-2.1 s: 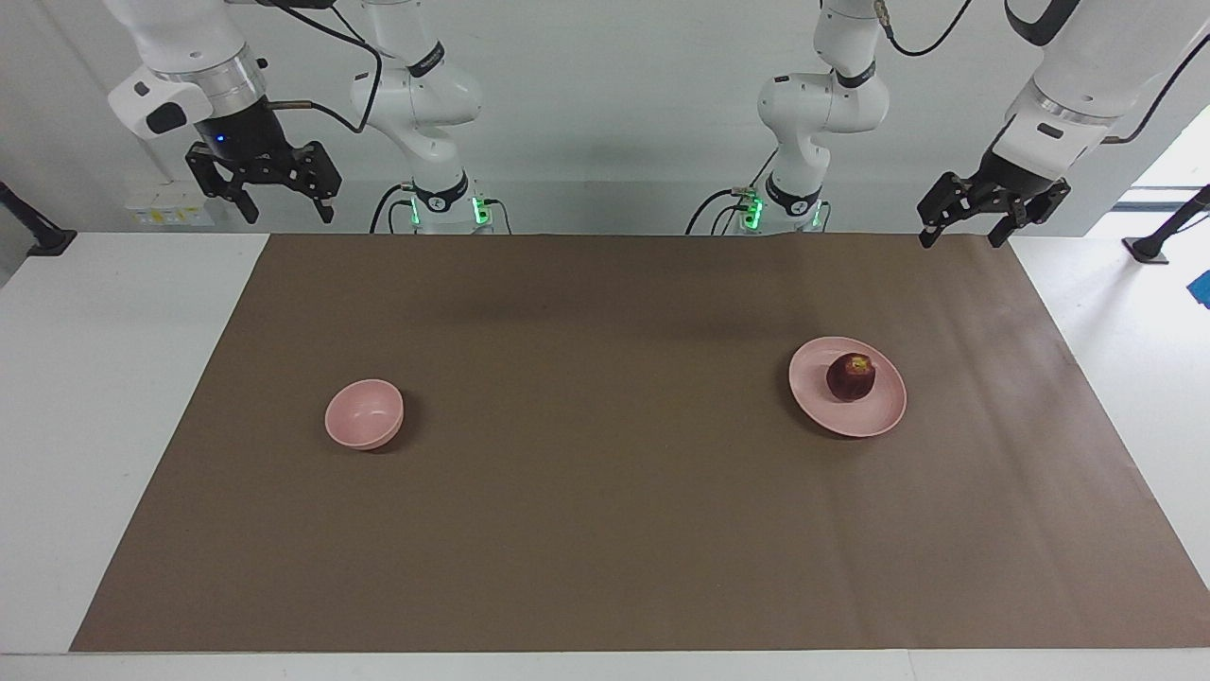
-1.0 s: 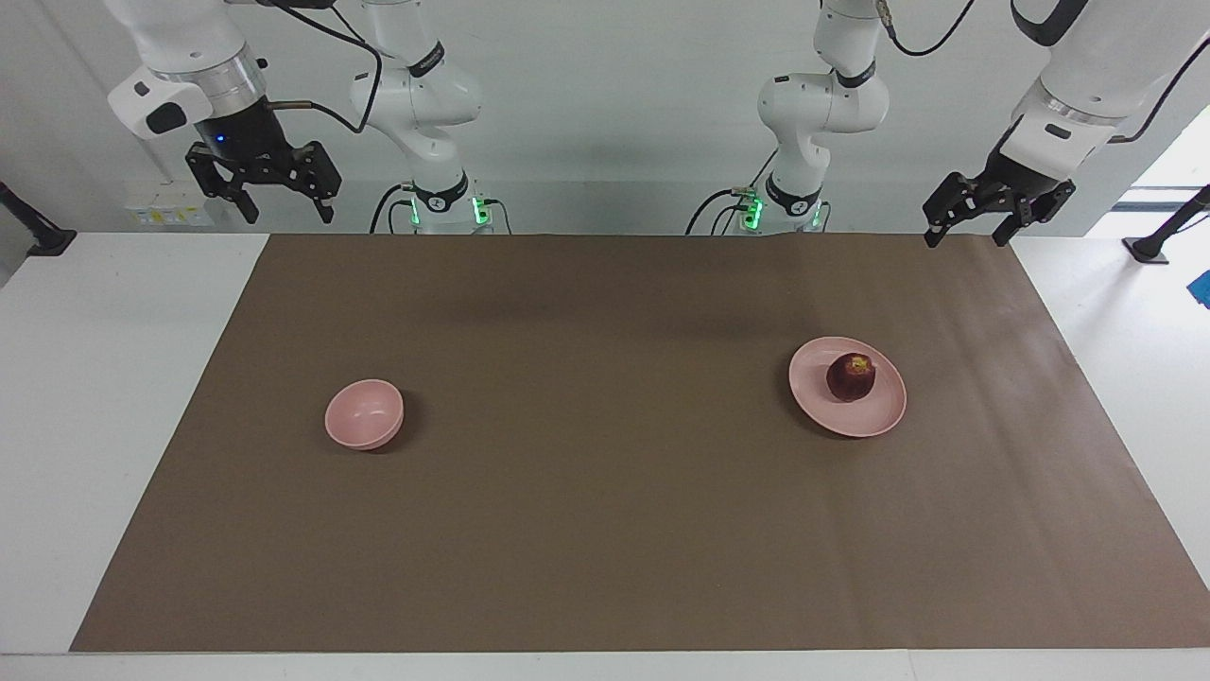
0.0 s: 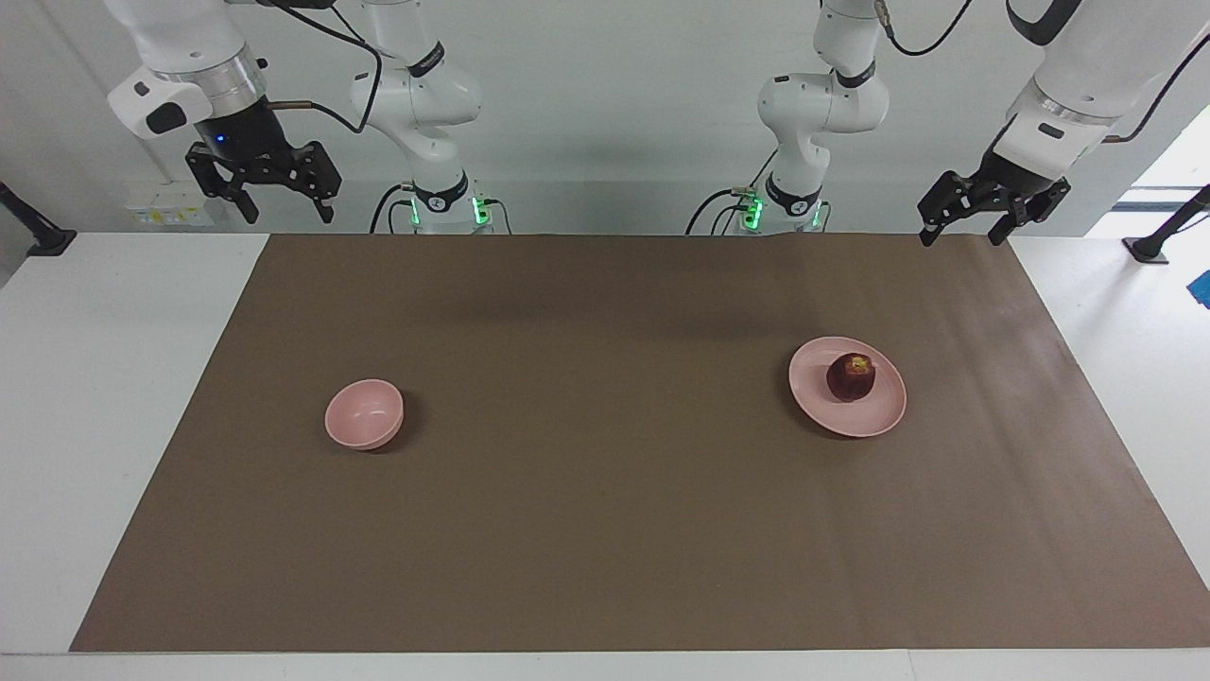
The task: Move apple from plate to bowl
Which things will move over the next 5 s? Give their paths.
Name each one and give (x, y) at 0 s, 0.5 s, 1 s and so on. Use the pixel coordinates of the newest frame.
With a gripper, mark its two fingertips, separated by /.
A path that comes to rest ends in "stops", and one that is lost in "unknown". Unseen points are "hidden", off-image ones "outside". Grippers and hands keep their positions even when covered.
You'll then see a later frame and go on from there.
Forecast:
robot's left gripper: (928, 241)/(992, 240) (916, 253)/(978, 252) (903, 279)/(963, 278) (886, 304)/(944, 302) (870, 320)/(926, 319) (859, 342)/(914, 341) (841, 367)/(893, 367) (831, 383)/(881, 382) stops

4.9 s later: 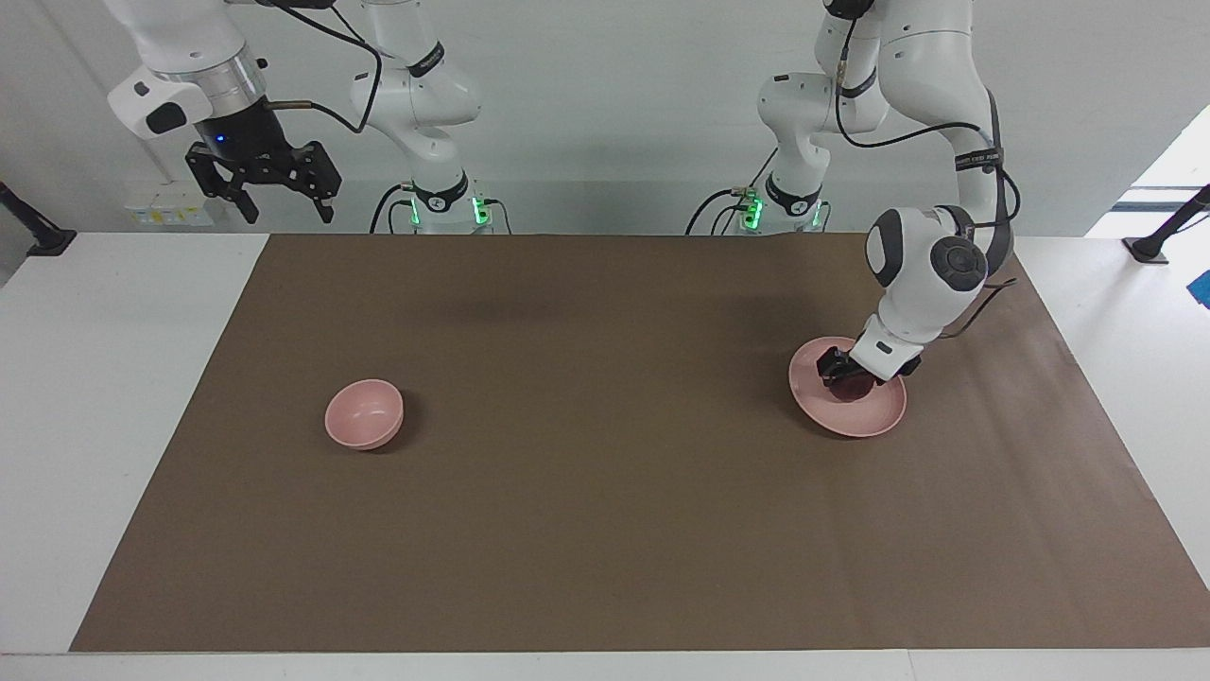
red apple: (851, 376) (853, 378) (858, 380) (857, 379) (867, 365) (901, 291) (915, 267) (921, 257) (859, 269) (747, 283) (645, 277)
robot's left gripper: (827, 383)/(875, 382) (831, 386)/(870, 385) (836, 390)/(876, 389) (828, 392)/(867, 390) (844, 375)/(885, 375) (875, 297)/(923, 300) (893, 265)/(944, 268) (888, 265)/(938, 268) (813, 283)/(854, 282) (711, 292)/(746, 286) (615, 288)/(645, 281)
robot's right gripper: (256, 216)/(325, 217) (256, 216)/(325, 217) (256, 216)/(325, 217) (256, 216)/(325, 217) (256, 216)/(325, 217) (255, 215)/(324, 215) (268, 215)/(336, 212) (324, 259)/(381, 245) (374, 287)/(414, 269) (426, 291)/(444, 263) (442, 292)/(453, 257)

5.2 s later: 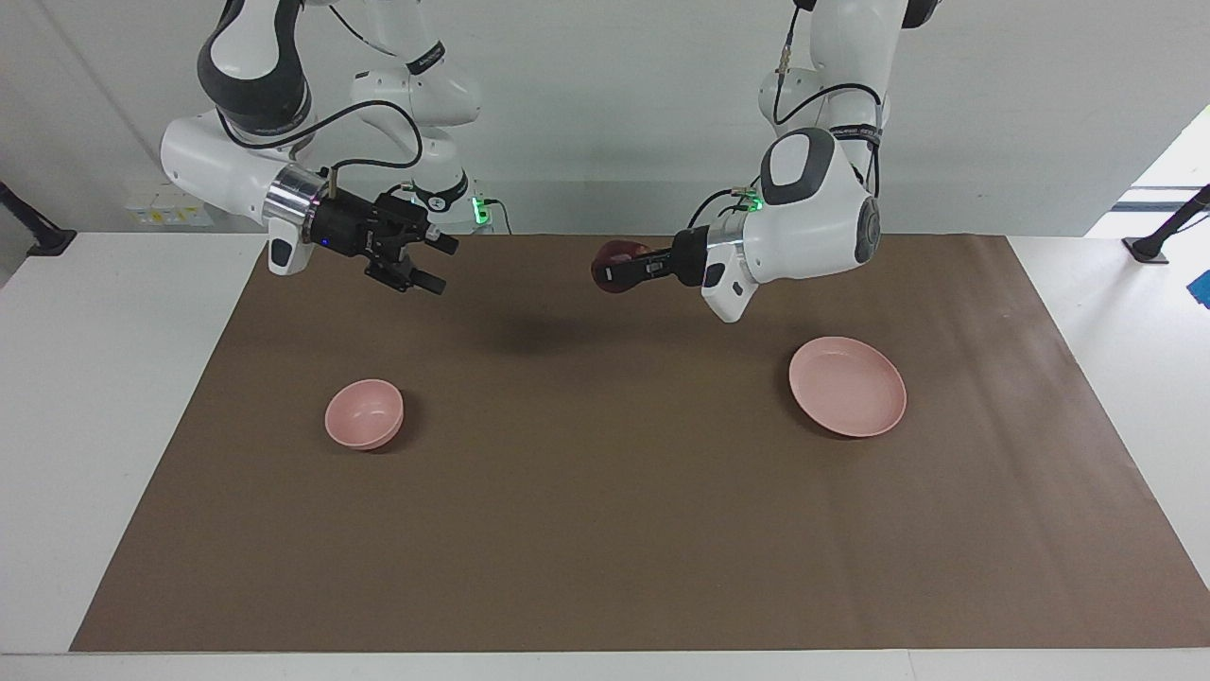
red apple: (618, 267) (569, 248) (508, 226) (477, 211) (466, 201) (461, 197) (459, 199) (459, 199) (459, 200) (454, 212) (439, 232)
robot's left gripper: (596, 270)/(622, 262) (545, 246)/(569, 230) (488, 241)/(513, 221) (455, 220)/(481, 203) (442, 208)/(469, 192) (440, 209)/(467, 193) (439, 210)/(466, 193) (439, 211)/(466, 194) (437, 215)/(464, 197) (438, 233)/(469, 213) (483, 288)/(515, 270)
robot's right gripper: (447, 284)/(459, 247) (464, 262)/(474, 222) (467, 243)/(473, 207) (470, 231)/(474, 197) (461, 219)/(462, 185) (459, 215)/(463, 182) (458, 214)/(463, 181) (460, 216)/(465, 186) (458, 218)/(463, 190) (454, 224)/(462, 197) (434, 240)/(450, 216)

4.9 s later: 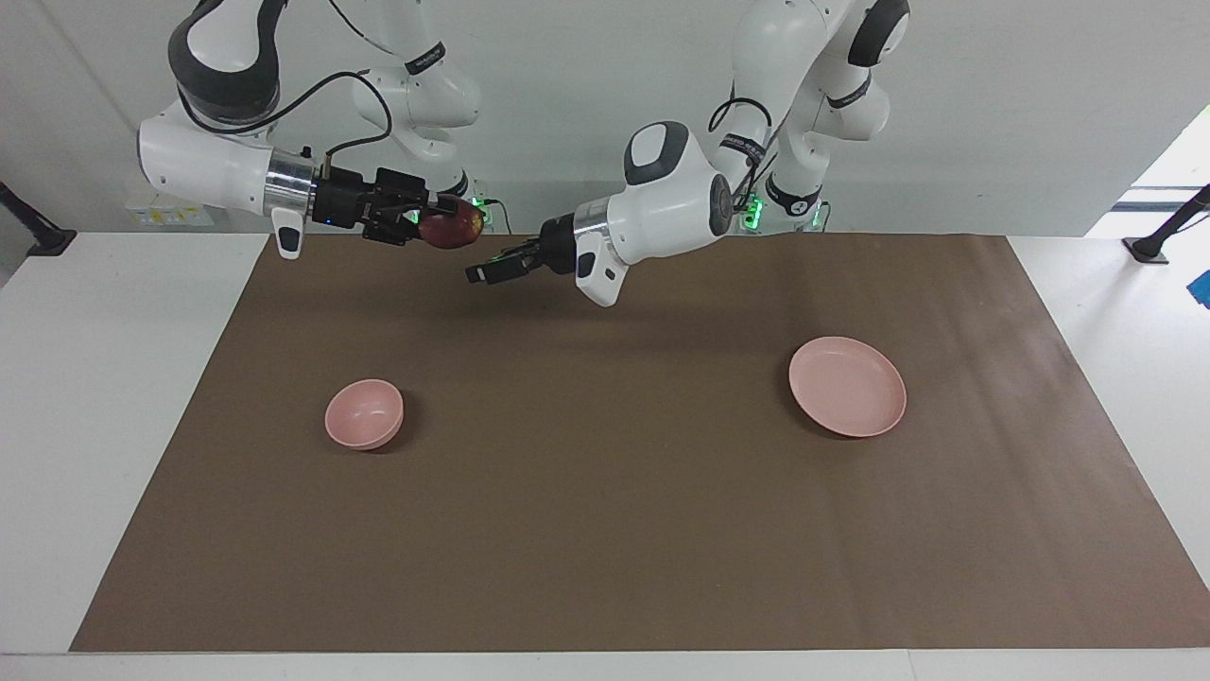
red apple: (450, 221) (407, 261) (344, 308) (342, 334) (339, 375) (343, 394) (352, 402) (359, 405) (365, 409) stops
robot's left gripper: (466, 269)/(498, 251) (540, 340)/(574, 323) (630, 395)/(672, 382) (747, 437)/(795, 428) (866, 440)/(920, 435) (901, 340)/(959, 338) (912, 276)/(971, 271) (908, 270)/(967, 266) (907, 249)/(967, 245) stops
robot's right gripper: (443, 233)/(456, 208) (392, 268)/(418, 251) (321, 308)/(363, 302) (295, 359)/(348, 358) (304, 381)/(358, 379) (312, 394)/(365, 392) (322, 400)/(374, 396) (328, 406)/(379, 403) (335, 407)/(385, 405) stops

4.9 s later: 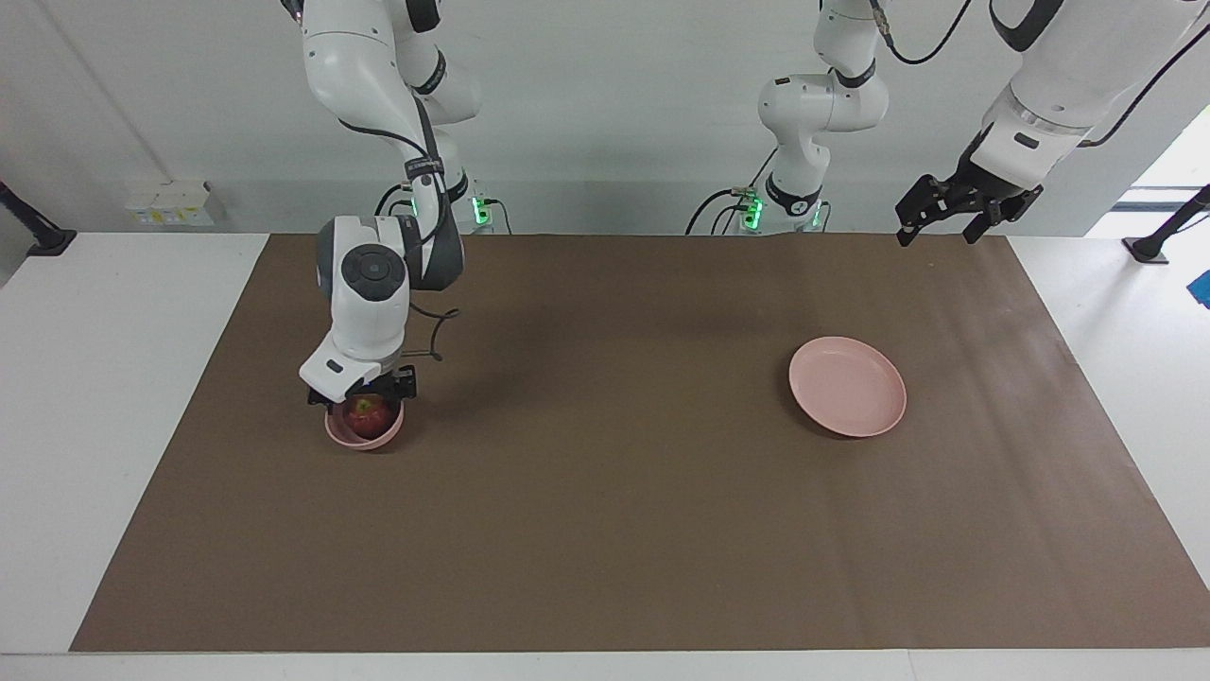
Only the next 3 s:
robot's right gripper: (332, 406)/(391, 403) (326, 383)/(390, 384) (319, 289)/(385, 291) (300, 230)/(367, 231) (270, 218)/(337, 220) (267, 212)/(335, 214) (260, 209)/(328, 212)

